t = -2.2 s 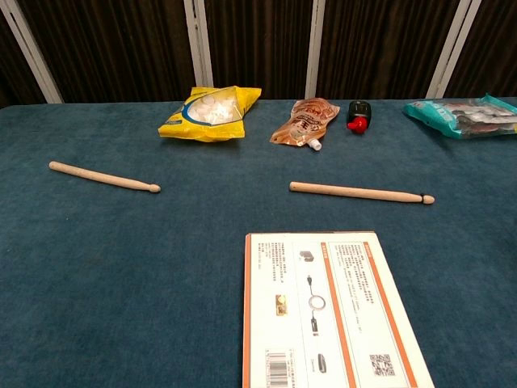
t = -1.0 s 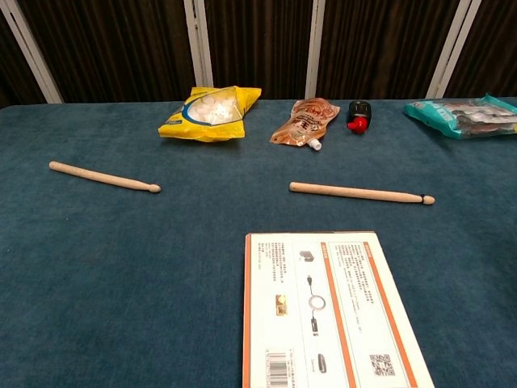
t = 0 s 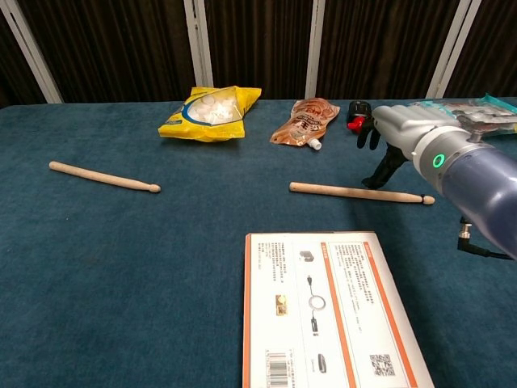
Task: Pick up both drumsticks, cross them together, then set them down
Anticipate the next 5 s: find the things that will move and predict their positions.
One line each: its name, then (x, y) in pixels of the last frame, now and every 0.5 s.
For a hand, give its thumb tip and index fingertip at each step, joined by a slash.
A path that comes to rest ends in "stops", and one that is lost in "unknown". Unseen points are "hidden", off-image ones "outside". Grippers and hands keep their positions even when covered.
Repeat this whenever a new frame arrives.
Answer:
wooden drumstick with black band: (362, 193) (362, 193) (362, 193) (362, 194) (362, 195) (363, 195) (363, 194) (353, 188) (364, 125) (410, 41) (459, 6)
right robot hand: (364, 182)/(360, 146) (358, 195)/(356, 171) (362, 202)/(357, 179) (373, 205)/(367, 182) (376, 207)/(371, 186) (373, 207)/(370, 188) (368, 205)/(367, 189) (358, 199)/(358, 184) (373, 142)/(376, 121) (418, 62)/(429, 36) (451, 15)/(468, 3)

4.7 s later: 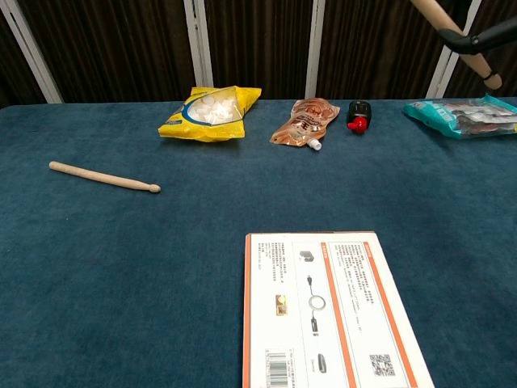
wooden drumstick with black band: (433, 11) (477, 3) (489, 8) (506, 15) (506, 9) (502, 7) (502, 6) (507, 4) stops
plain wooden drumstick: (105, 178) (105, 178) (105, 178) (105, 178) (101, 182) (92, 189) (90, 191) (89, 193) (88, 193) (82, 191) (80, 179)
left robot hand: outside outside (47, 156)/(69, 131) (76, 179)/(92, 157) (84, 192)/(94, 174) (74, 192)/(80, 178) (69, 195)/(73, 182) (74, 197)/(76, 185) (74, 199)/(76, 187) (69, 197)/(71, 184) (68, 186)/(69, 173)
right robot hand: (439, 33)/(454, 6) (459, 2)/(477, 0) (469, 2)/(488, 0) (485, 2)/(502, 0) (492, 6)/(511, 0) (492, 11)/(511, 0) (494, 13)/(512, 0) (500, 11)/(515, 0) stops

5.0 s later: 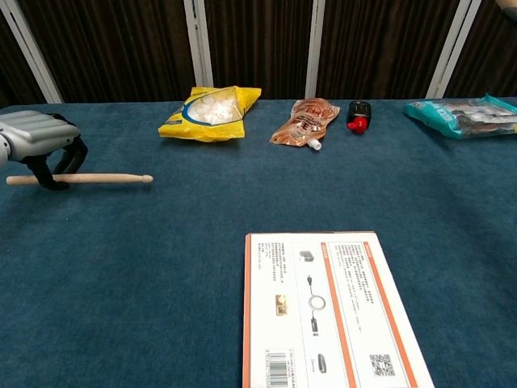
wooden drumstick with black band: (508, 3) (499, 3) (469, 2) (406, 2) (366, 2) (348, 2) (343, 2) (352, 2) (360, 2) (367, 2) (374, 2)
plain wooden drumstick: (80, 179) (88, 128) (90, 76) (98, 36) (143, 27) (181, 22) (198, 8) (203, 9) (204, 7) (206, 7) (204, 12)
left robot hand: (68, 186)/(69, 173) (75, 142)/(74, 126) (76, 98)/(71, 77) (86, 67)/(77, 42) (136, 56)/(126, 33) (181, 43)/(169, 21) (206, 20)/(190, 2) (213, 19)/(195, 1) (213, 16)/(196, 1) (215, 19)/(199, 2) (210, 28)/(196, 6)
right robot hand: (502, 10)/(515, 0) outside outside outside outside (316, 1)/(323, 0) (312, 1)/(320, 0) outside outside outside outside

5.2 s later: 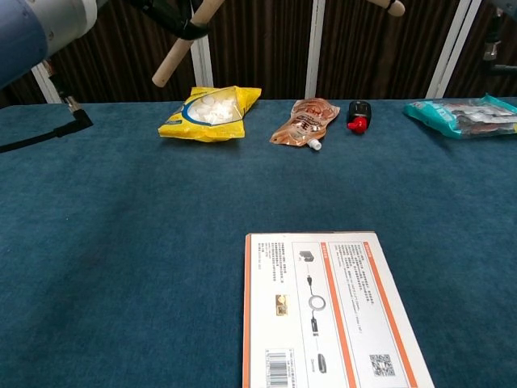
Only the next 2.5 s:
wooden drumstick with black band: (377, 2) (374, 19) (364, 124) (351, 160) (348, 180) (347, 183)
plain wooden drumstick: (204, 14) (114, 45) (92, 128) (99, 168) (105, 185) (105, 189)
left robot hand: (208, 32)/(195, 8) (99, 74)/(91, 51) (80, 142)/(77, 127) (87, 179)/(87, 165) (86, 187)/(103, 167) (33, 148)/(68, 80)
right robot hand: outside (389, 37)/(405, 18) (377, 134)/(371, 117) (364, 169)/(359, 154) (365, 178)/(353, 163) (385, 164)/(367, 113)

